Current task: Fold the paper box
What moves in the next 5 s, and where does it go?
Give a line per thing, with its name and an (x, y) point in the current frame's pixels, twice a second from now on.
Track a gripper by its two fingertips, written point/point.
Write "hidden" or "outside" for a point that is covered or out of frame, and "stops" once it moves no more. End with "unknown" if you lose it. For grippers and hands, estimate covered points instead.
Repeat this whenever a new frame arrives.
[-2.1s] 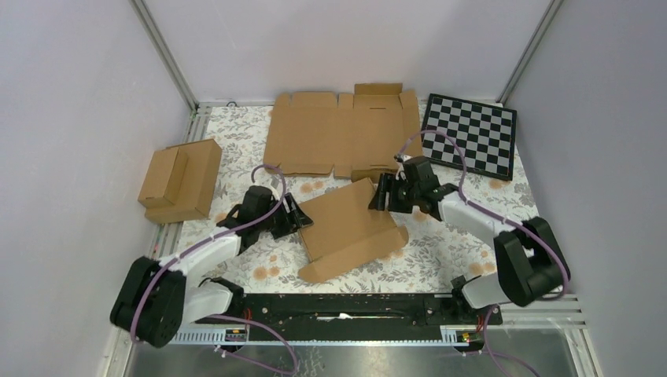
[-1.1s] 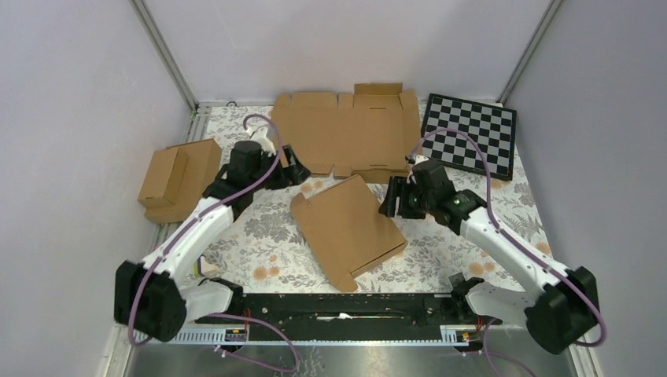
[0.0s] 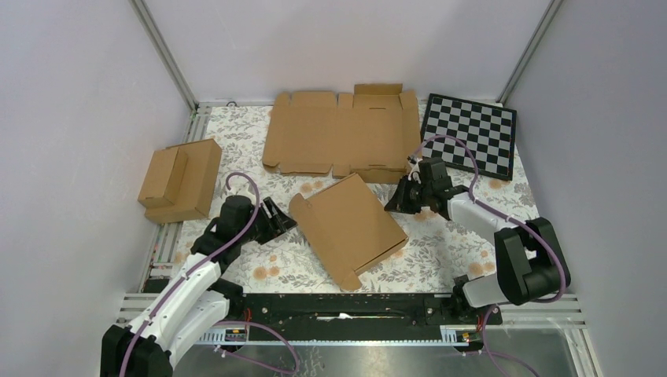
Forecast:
brown cardboard box: (347, 228) (348, 226) (355, 220) (362, 213) (366, 209) (361, 210) (359, 210) (360, 210) (363, 211) (370, 217) (374, 222)
robot's left gripper: (283, 229)/(295, 222) (284, 244)/(293, 237) (314, 238)/(317, 236) (359, 211)/(362, 211) (348, 217)/(354, 216) (341, 217)/(347, 215) (339, 215)/(345, 213) (343, 214)/(350, 214) (351, 214)/(356, 214) (359, 222)/(364, 221) (350, 222)/(357, 221)
robot's right gripper: (387, 208)/(388, 208) (386, 204)/(387, 204) (390, 217)/(390, 217) (381, 227)/(382, 227) (381, 228)/(384, 228) (380, 197)/(407, 196) (369, 180)/(395, 181) (353, 200)/(382, 196) (354, 204)/(384, 198) (354, 199)/(384, 195) (364, 203)/(385, 199)

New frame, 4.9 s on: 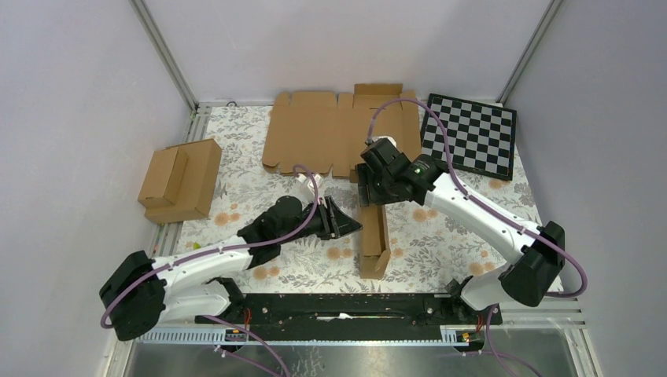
brown cardboard box: (373, 220) (382, 235) (376, 242) stops
robot's left gripper: (354, 225)/(361, 224) (318, 180)/(328, 180) (336, 163)/(343, 175) (343, 166)/(349, 179) (344, 172)/(350, 183) (339, 170)/(348, 185) (337, 171)/(346, 189) (345, 179)/(346, 181) (343, 186)/(343, 186) (341, 193)/(341, 193) (342, 192)/(342, 192)
robot's right gripper: (362, 201)/(384, 197) (369, 224)/(387, 213) (369, 236)/(385, 222) (368, 238)/(384, 224) (369, 236)/(383, 225) (371, 235)/(382, 226) (372, 235)/(382, 226) (372, 235)/(382, 226) (370, 234)/(382, 225) (367, 237)/(385, 224) (361, 245)/(382, 229)

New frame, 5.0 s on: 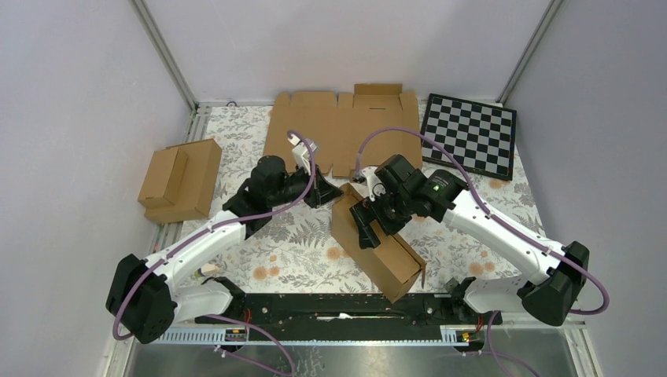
robot's left gripper: (343, 191)/(343, 191) (345, 193)/(345, 193) (345, 196)/(345, 196) (344, 196)/(344, 196) (337, 200)/(338, 200) (339, 200)/(339, 200) (338, 202)/(338, 202) (333, 199)/(333, 199) (333, 201)/(333, 201) (337, 204)/(337, 204) (338, 204)/(339, 204)
robot's right gripper: (361, 246)/(382, 229) (366, 244)/(385, 229) (364, 245)/(386, 228) (366, 247)/(383, 233) (365, 244)/(380, 231) (361, 246)/(381, 229) (372, 236)/(400, 221) (405, 244)/(438, 233) (427, 247)/(442, 246) (429, 253)/(432, 254) (431, 251)/(432, 251)

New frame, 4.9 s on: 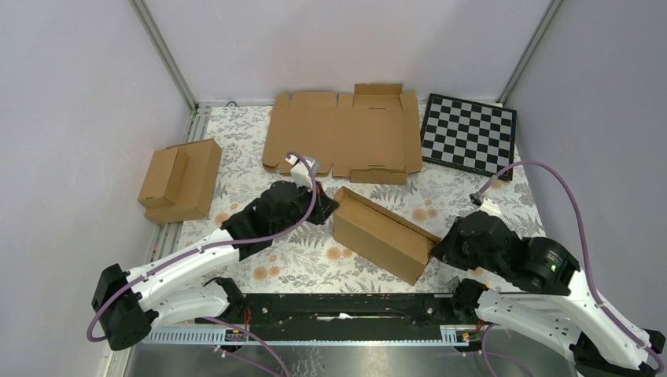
robot's left gripper: (338, 204)/(338, 204) (339, 204)/(340, 204) (343, 205)/(343, 205) (347, 208)/(347, 208) (350, 211)/(350, 211) (348, 210)/(348, 210) (347, 208)/(348, 208) (346, 209)/(346, 209) (343, 208)/(346, 209) (336, 200)/(350, 205) (346, 200)/(346, 200)
robot's right gripper: (431, 250)/(433, 251) (429, 254)/(433, 255) (412, 244)/(445, 238) (392, 226)/(420, 206) (387, 245)/(408, 222) (388, 242)/(406, 223) (385, 244)/(406, 221) (383, 243)/(405, 220) (383, 242)/(404, 220) (380, 243)/(400, 222) (377, 242)/(399, 220)

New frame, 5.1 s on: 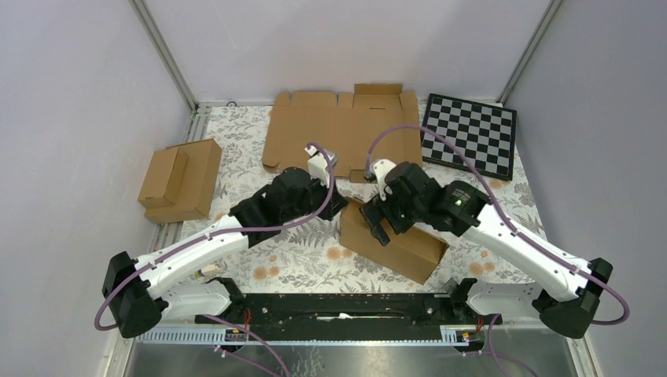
brown cardboard box: (392, 240) (392, 241) (391, 241) (390, 241) (390, 242) (390, 242) (388, 243) (378, 274) (368, 304) (360, 302) (375, 244)
robot's left gripper: (348, 202)/(348, 202) (345, 210)/(348, 211) (336, 204)/(347, 208) (356, 199)/(357, 199) (348, 201)/(348, 201) (343, 198)/(345, 198) (343, 211)/(343, 211) (342, 228)/(343, 228) (332, 230)/(336, 231) (317, 243)/(320, 243) (312, 229)/(315, 229)
robot's right gripper: (373, 233)/(397, 211) (377, 219)/(387, 211) (377, 223)/(384, 218) (371, 227)/(383, 218) (376, 227)/(399, 211) (397, 216)/(406, 212) (434, 228)/(434, 228) (425, 247)/(429, 247) (370, 269)/(394, 257) (351, 289)/(368, 279) (360, 220)/(377, 219)

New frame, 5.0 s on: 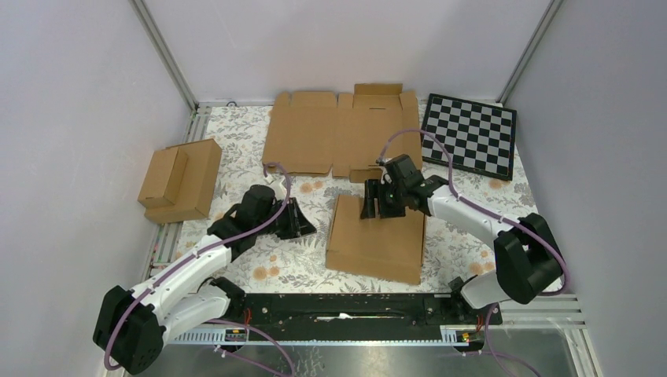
brown cardboard box: (376, 238) (380, 235) (380, 238) (382, 240) (384, 242) (384, 245) (386, 241) (386, 235) (381, 227) (380, 222) (379, 220)
robot's left gripper: (312, 229)/(315, 229) (329, 264)/(329, 264) (332, 274)/(332, 274) (333, 272)/(334, 272) (344, 286)/(345, 286) (341, 273)/(341, 273) (344, 268)/(344, 268) (347, 266)/(347, 266) (344, 258)/(344, 258) (339, 244)/(339, 244) (330, 229)/(330, 229)
robot's right gripper: (361, 217)/(380, 216) (363, 185)/(377, 184) (365, 197)/(367, 197) (365, 199)/(368, 198) (364, 201)/(367, 200) (367, 204)/(369, 204) (368, 201)/(370, 201) (361, 197)/(363, 197) (354, 194)/(357, 193) (350, 211)/(355, 209) (366, 179)/(384, 178)

